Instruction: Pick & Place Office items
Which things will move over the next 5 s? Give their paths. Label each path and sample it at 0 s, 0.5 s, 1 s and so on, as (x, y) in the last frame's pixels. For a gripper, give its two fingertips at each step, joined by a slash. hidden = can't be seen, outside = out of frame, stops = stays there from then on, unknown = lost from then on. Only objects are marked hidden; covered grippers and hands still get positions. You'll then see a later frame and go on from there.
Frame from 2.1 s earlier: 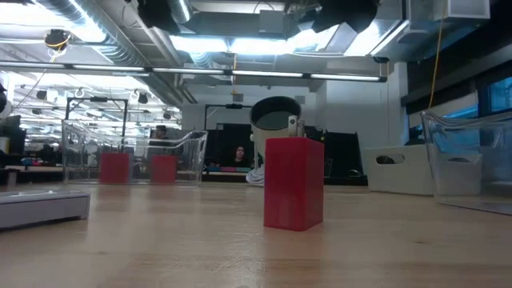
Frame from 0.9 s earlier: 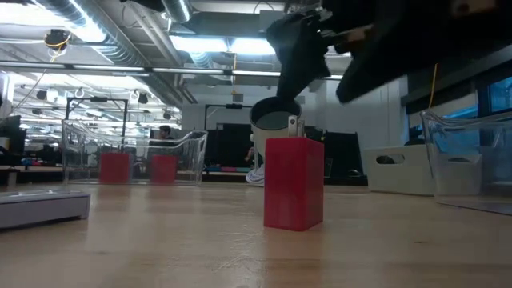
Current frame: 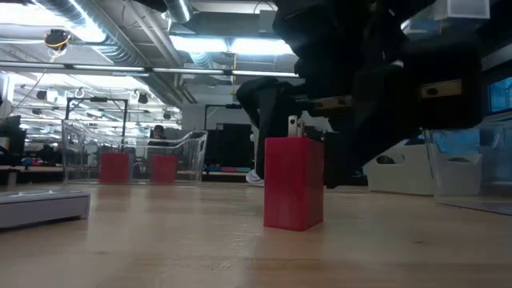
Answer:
red plug charger: (294, 182) (268, 150) (210, 129) (214, 158) (214, 172) stops
robot's left gripper: (166, 12)/outside (168, 13)/outside (170, 14)/outside (168, 15)/(170, 2) (168, 15)/(169, 2) (164, 21)/(158, 1) (182, 76)/(172, 82) (183, 94)/(170, 91) (182, 118)/(173, 114) (183, 127)/(176, 122) (206, 143)/(200, 148)
robot's right gripper: (327, 183)/(263, 176) (274, 154)/(254, 157) (203, 120)/(209, 125) (209, 165)/(216, 166) (204, 165)/(217, 166) (240, 102)/(256, 113) (292, 55)/(304, 69) (302, 63)/(314, 74) (302, 64)/(314, 75) (298, 62)/(311, 73) (298, 62)/(311, 74)

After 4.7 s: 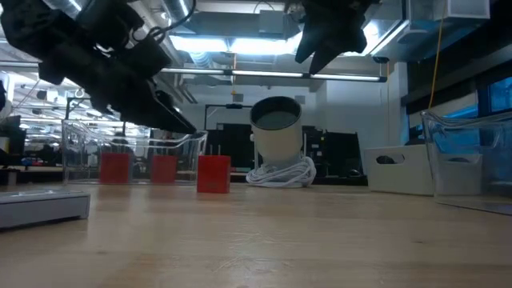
red plug charger: (214, 174) (214, 174) (215, 174) (215, 174) (215, 174) (207, 168) (187, 154) (167, 140) (156, 137) (159, 149) (158, 158)
clear plastic bin: (134, 157) (137, 157) (140, 157) (143, 157) stops
robot's left gripper: (195, 133)/(186, 132) (212, 149)/(208, 154) (224, 161)/(220, 165) (213, 149)/(207, 146) (219, 168)/(217, 169) (221, 168)/(219, 167) (217, 112)/(216, 108) (161, 107)/(165, 108) (161, 129)/(164, 130) (165, 145)/(168, 145) (161, 152)/(164, 152)
robot's right gripper: (298, 62)/(311, 73) (298, 62)/(311, 73) (298, 62)/(311, 74) (299, 62)/(311, 73) (298, 61)/(310, 73) (298, 61)/(310, 73) (298, 61)/(311, 73) (300, 57)/(311, 70) (301, 54)/(312, 68) (302, 50)/(313, 64) (299, 47)/(310, 62)

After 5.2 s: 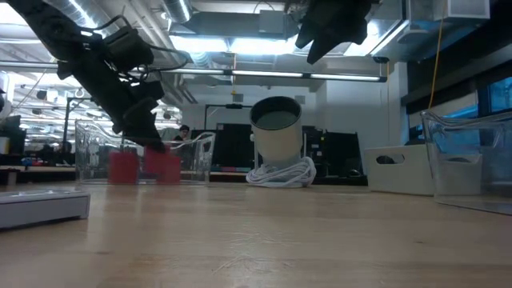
red plug charger: (156, 160) (159, 168) stops
flat red rectangular item: hidden hidden hidden hidden hidden hidden hidden hidden (131, 43) (175, 30) (220, 16)
robot's left gripper: (160, 152)/(164, 152) (161, 152)/(165, 151) (171, 104)/(173, 97) (128, 39)/(109, 12) (3, 96)/outside outside outside outside (152, 52)/(148, 54) (211, 27)/(212, 26) (221, 33)/(223, 32)
robot's right gripper: (299, 47)/(310, 62) (299, 47)/(310, 62) (289, 35)/(295, 54) (275, 18)/(273, 44) (274, 15)/(276, 46) (272, 14)/(276, 46) (272, 13)/(277, 46) (269, 11)/(278, 47) outside/(257, 25) outside/(251, 35) outside/(247, 35)

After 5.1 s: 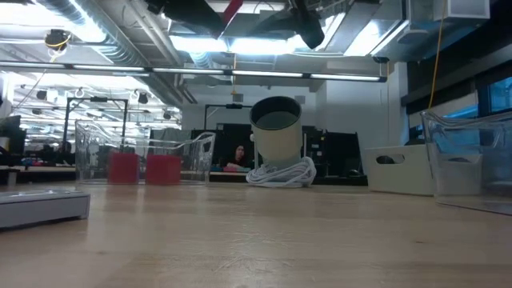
flat red rectangular item: (229, 14) (233, 11) (237, 8) (329, 13) (479, 22) hidden hidden hidden hidden hidden hidden
robot's left gripper: (223, 28)/(225, 28) (227, 25)/(229, 25) (227, 15)/(229, 13) outside (153, 26)/(151, 17) (141, 61)/(141, 55) (136, 73)/(133, 67) (136, 73)/(133, 68) (135, 74)/(132, 68) (134, 76)/(129, 69) (133, 77)/(127, 70)
robot's right gripper: outside/(246, 35) (235, 16)/(240, 24) (233, 13)/(238, 21) (296, 15)/(301, 23) outside outside outside outside outside outside outside

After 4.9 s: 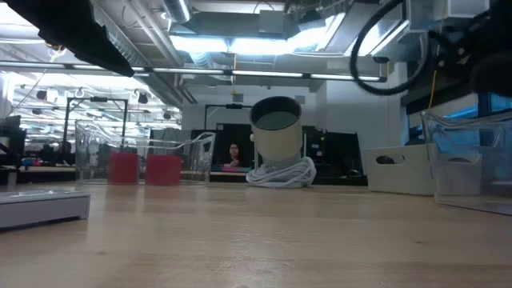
white remote control: (38, 208) (38, 208) (38, 208) (38, 208) (38, 208) (36, 209) (32, 209) (26, 208) (102, 135) hidden hidden
robot's left gripper: (134, 76)/(129, 69) (100, 91)/(67, 64) (44, 123)/outside (38, 155)/outside (86, 168)/outside (77, 165)/outside (12, 209)/outside (49, 221)/outside (125, 177)/(76, 185) (220, 17)/(216, 17) outside
robot's right gripper: outside (440, 58)/(472, 65) (376, 23)/(401, 45) (369, 17)/(396, 43) (367, 23)/(393, 47) (368, 23)/(393, 47) (367, 23)/(392, 47) (366, 22)/(392, 46) (366, 23)/(390, 46) outside/(336, 13) outside

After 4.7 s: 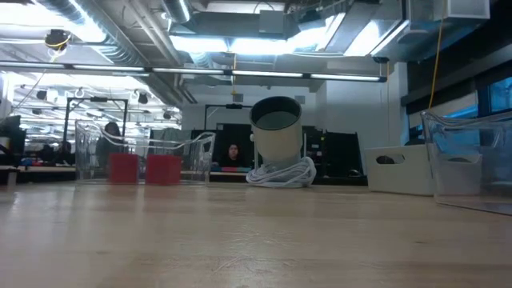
white remote control: hidden hidden (222, 2) (223, 2) (258, 22) (394, 30) hidden hidden hidden hidden hidden
robot's left gripper: outside outside outside outside outside outside (168, 37)/(173, 37) (161, 54)/(164, 55) (160, 57)/(161, 58) stops
robot's right gripper: outside outside outside outside outside/(257, 7) (378, 24)/(385, 31) outside outside outside outside outside

